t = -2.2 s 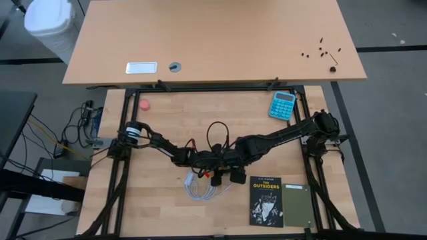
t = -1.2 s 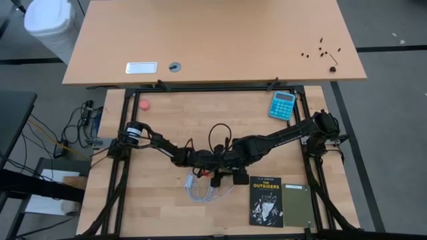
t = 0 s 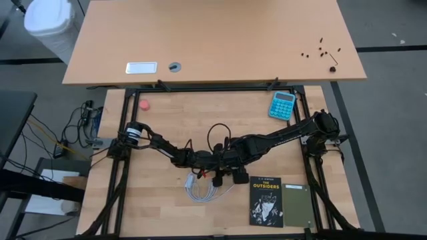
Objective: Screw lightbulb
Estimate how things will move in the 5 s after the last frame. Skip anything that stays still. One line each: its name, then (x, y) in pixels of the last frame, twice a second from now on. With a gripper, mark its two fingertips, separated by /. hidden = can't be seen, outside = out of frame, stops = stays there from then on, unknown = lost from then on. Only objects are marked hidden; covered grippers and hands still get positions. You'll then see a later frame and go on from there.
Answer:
robot's right gripper: (234, 171)/(233, 159) (239, 170)/(232, 160) (240, 164)/(230, 157) (240, 166)/(226, 154) (244, 168)/(233, 153) (239, 170)/(228, 156) (234, 171)/(228, 155) (236, 171)/(239, 155) (228, 168)/(239, 156) (227, 168)/(240, 158) (230, 167)/(238, 160)

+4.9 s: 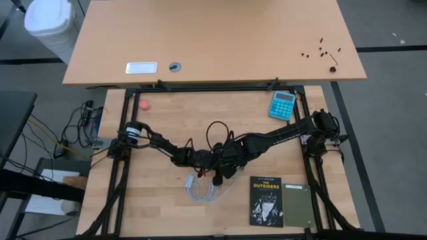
robot's right gripper: (230, 167)/(239, 160) (230, 167)/(237, 159) (233, 171)/(235, 160) (238, 171)/(231, 160) (239, 165)/(230, 156) (239, 169)/(229, 153) (254, 170)/(249, 152) (250, 174)/(252, 158) (243, 173)/(251, 161) (232, 171)/(241, 158) (231, 170)/(239, 158)

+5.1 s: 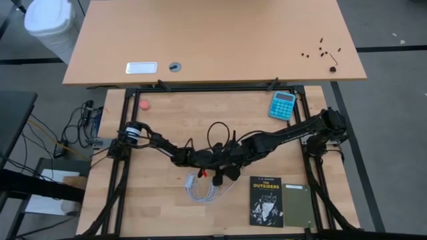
robot's right gripper: (230, 169)/(239, 158) (230, 171)/(237, 159) (229, 169)/(236, 157) (231, 168)/(236, 157) (236, 172)/(234, 160) (240, 167)/(230, 158) (239, 167)/(230, 157) (238, 166)/(229, 152) (243, 167)/(237, 151) (243, 167)/(249, 153) (237, 171)/(244, 157)

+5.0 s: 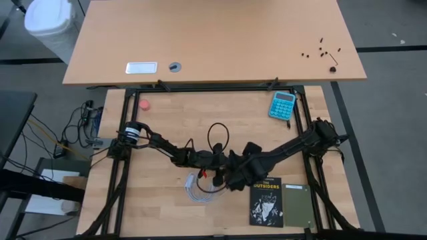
robot's right gripper: (237, 171)/(244, 157) (230, 167)/(235, 154) (233, 168)/(234, 157) (236, 171)/(233, 160) (241, 166)/(231, 158) (240, 160)/(229, 154) (246, 161)/(239, 148) (244, 169)/(248, 154) (233, 172)/(240, 156) (230, 169)/(235, 156) (233, 171)/(233, 159)

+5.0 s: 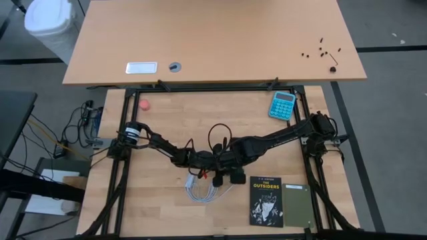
robot's right gripper: (233, 171)/(233, 159) (238, 172)/(232, 161) (240, 163)/(230, 157) (241, 163)/(231, 153) (251, 169)/(251, 153) (235, 171)/(244, 158) (230, 164)/(241, 153) (230, 166)/(240, 156) (232, 168)/(238, 158) (237, 171)/(236, 159) (241, 166)/(231, 158)

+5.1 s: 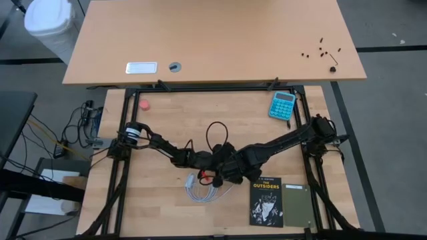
robot's right gripper: (240, 166)/(230, 158) (241, 169)/(233, 153) (241, 172)/(251, 156) (237, 173)/(249, 159) (229, 168)/(240, 155) (232, 169)/(240, 159) (232, 169)/(237, 159) (238, 173)/(235, 161) (243, 160)/(234, 152) (245, 160)/(238, 149) (249, 174)/(252, 162)

